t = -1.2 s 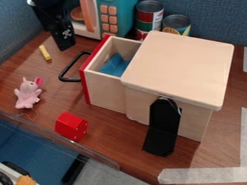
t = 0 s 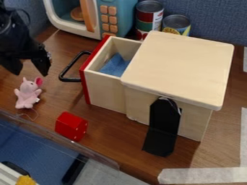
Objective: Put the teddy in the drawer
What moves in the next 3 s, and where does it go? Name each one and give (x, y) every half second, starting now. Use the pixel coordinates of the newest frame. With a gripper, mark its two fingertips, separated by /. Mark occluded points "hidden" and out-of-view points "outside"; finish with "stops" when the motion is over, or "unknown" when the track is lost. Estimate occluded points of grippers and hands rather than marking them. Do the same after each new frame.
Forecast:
pink plush mouse: (28, 93) (28, 93) (28, 93) (59, 73) (90, 53) (109, 53) (120, 66)
black robot gripper: (45, 76)/(17, 75) (38, 86)/(13, 85) (32, 97)/(9, 95) (60, 75)/(43, 73) (89, 53)/(77, 52) (111, 53)/(98, 52) (129, 68)/(111, 68)

